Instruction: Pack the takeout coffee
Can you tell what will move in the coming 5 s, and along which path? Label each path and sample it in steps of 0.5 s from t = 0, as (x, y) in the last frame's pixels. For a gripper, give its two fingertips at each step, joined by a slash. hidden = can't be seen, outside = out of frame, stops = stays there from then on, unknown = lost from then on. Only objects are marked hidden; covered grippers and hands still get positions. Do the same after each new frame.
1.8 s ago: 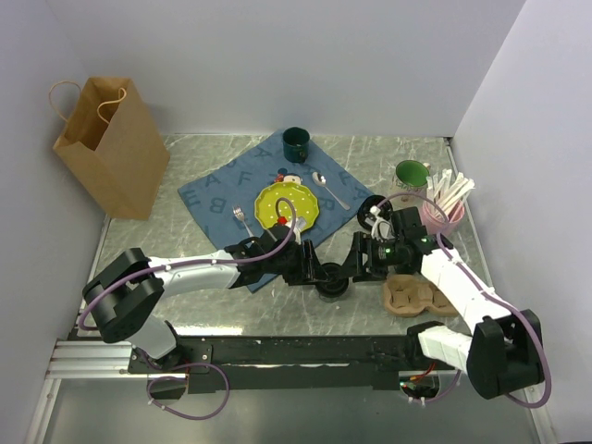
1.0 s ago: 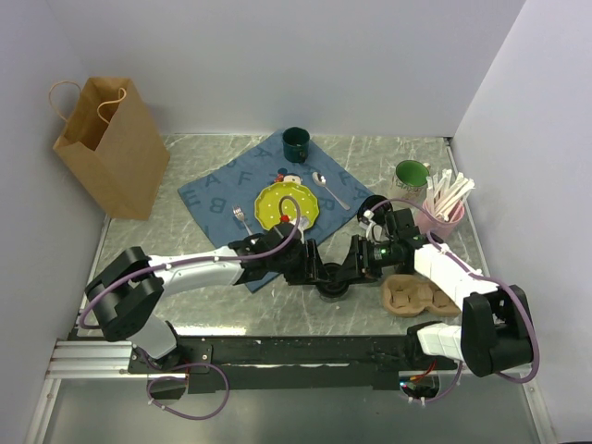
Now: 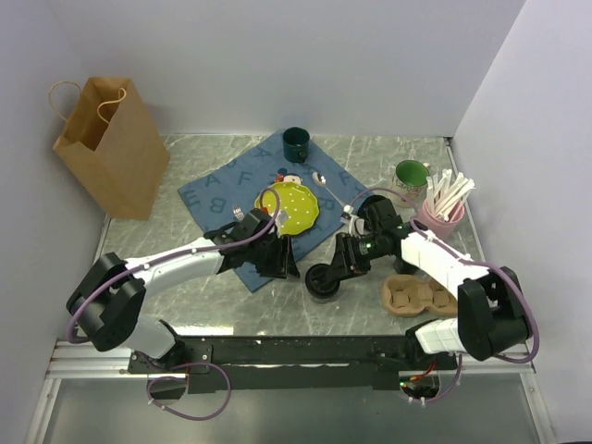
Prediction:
robot's left gripper: (285, 276)/(298, 275) (289, 266)/(299, 265) (290, 270)/(299, 270) (293, 271)/(301, 271) (296, 273)/(301, 272) (297, 272)/(303, 271) (276, 268)/(288, 265) (284, 280)/(293, 277) (292, 292)/(299, 290) (292, 294)/(298, 291) (282, 279)/(299, 274)

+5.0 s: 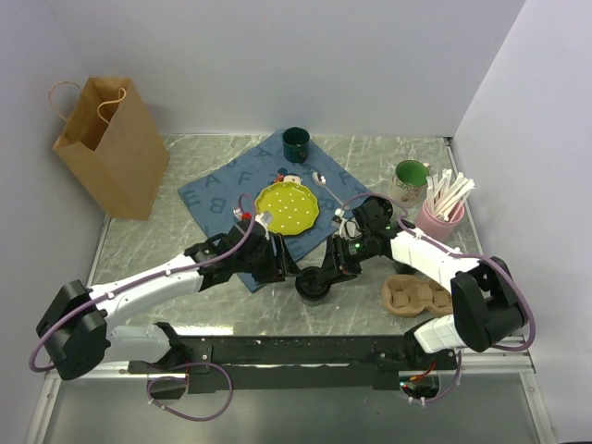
robot's left gripper: (283, 279)/(300, 273) (295, 284)/(308, 281) (298, 283)/(310, 280) (299, 283)/(310, 281) (299, 282)/(311, 281) (299, 283)/(310, 282) (300, 285)/(310, 283) stops
robot's right gripper: (317, 282)/(324, 283) (317, 281)/(325, 283) (318, 278)/(330, 281) (328, 263)/(337, 265) (324, 268)/(329, 270) (324, 270)/(326, 271) (323, 270)/(325, 271) (333, 265)/(339, 266) (337, 278)/(341, 279) (335, 281)/(337, 282) (331, 283)/(331, 283)

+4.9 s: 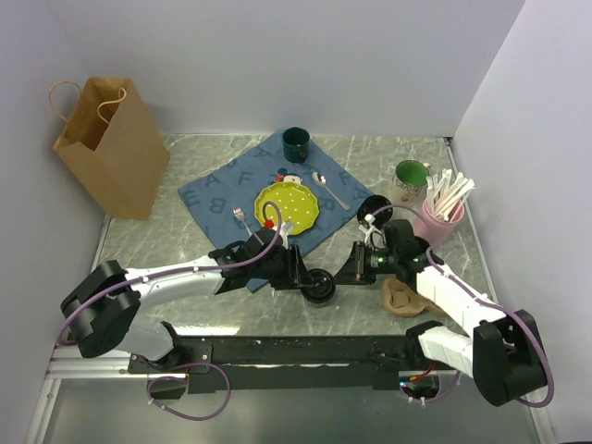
robot's left gripper: (302, 288)/(312, 286) (302, 289)/(312, 287) (304, 289)/(315, 287) (305, 289)/(315, 287) (306, 291)/(316, 289) (307, 289)/(320, 286) (294, 282)/(321, 282) (302, 262)/(330, 267) (310, 271)/(337, 283) (310, 276)/(338, 289) (253, 257)/(283, 252)
robot's right gripper: (332, 284)/(332, 284) (331, 280)/(335, 281) (335, 285)/(339, 286) (335, 291)/(338, 292) (334, 296)/(335, 296) (337, 287)/(343, 289) (336, 273)/(343, 274) (351, 257)/(364, 257) (370, 250)/(399, 250) (373, 252)/(402, 253) (353, 270)/(380, 270)

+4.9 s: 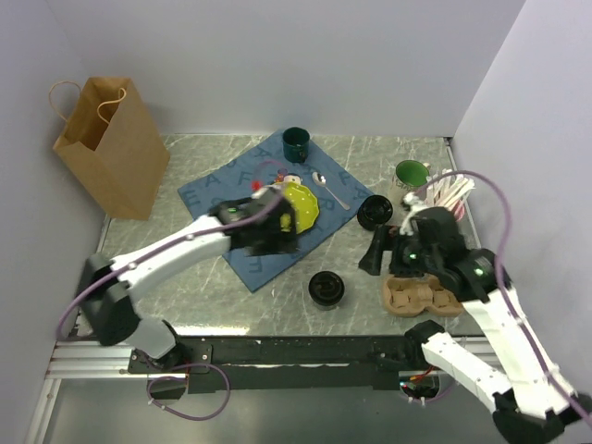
black lidded coffee cup: (327, 290) (327, 290) (327, 290) (331, 288) (357, 249) (361, 243) stops
robot's left gripper: (266, 254)/(297, 252) (220, 282)/(250, 270) (216, 287)/(245, 274) (214, 287)/(244, 274) (214, 287)/(244, 274) (212, 282)/(242, 269) (185, 229)/(215, 207) (96, 166)/(114, 138) (73, 165)/(86, 138) (75, 166)/(87, 143) (81, 151)/(81, 151)
robot's right gripper: (359, 264)/(387, 265) (319, 290)/(347, 282) (313, 290)/(341, 280) (319, 283)/(342, 276) (346, 241)/(369, 240) (349, 231)/(377, 231) (349, 214)/(380, 215) (345, 235)/(375, 233) (342, 241)/(374, 236) (334, 233)/(365, 226) (332, 229)/(364, 223)

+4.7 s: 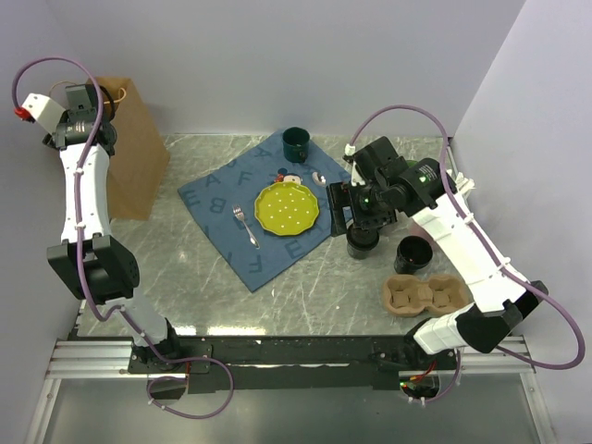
brown paper bag: (113, 148) (128, 147) (164, 161) (221, 227) (250, 272) (257, 276) (258, 276) (262, 276) (265, 274) (268, 271) (273, 264)
robot's left gripper: (77, 159)/(84, 147) (81, 145)/(81, 145) (103, 128)/(103, 128) (169, 194)/(169, 194) (187, 249)/(188, 247) (170, 252)/(183, 237) (169, 254)/(185, 240) (179, 259)/(194, 246) (176, 245)/(191, 233) (172, 244)/(188, 230) (165, 248)/(183, 231)
robot's right gripper: (333, 233)/(365, 226) (332, 227)/(364, 222) (345, 221)/(378, 214) (356, 218)/(387, 213) (345, 252)/(371, 251) (321, 252)/(349, 254) (313, 243)/(336, 245) (319, 244)/(319, 244) (319, 240)/(319, 240) (325, 241)/(325, 241) (328, 229)/(341, 233)

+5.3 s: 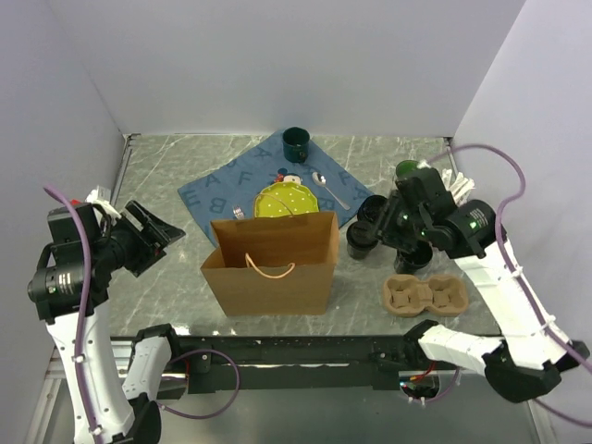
robot's left gripper: (164, 251)/(182, 231) (170, 264)/(190, 244) (170, 256)/(193, 240) (167, 250)/(196, 238) (162, 249)/(193, 237) (165, 248)/(196, 236) stops
robot's right gripper: (370, 233)/(382, 239) (395, 268)/(406, 273) (400, 244)/(417, 249) (409, 240)/(422, 244) (392, 283)/(407, 290) (379, 291)/(396, 294) (382, 294)/(391, 295) stops

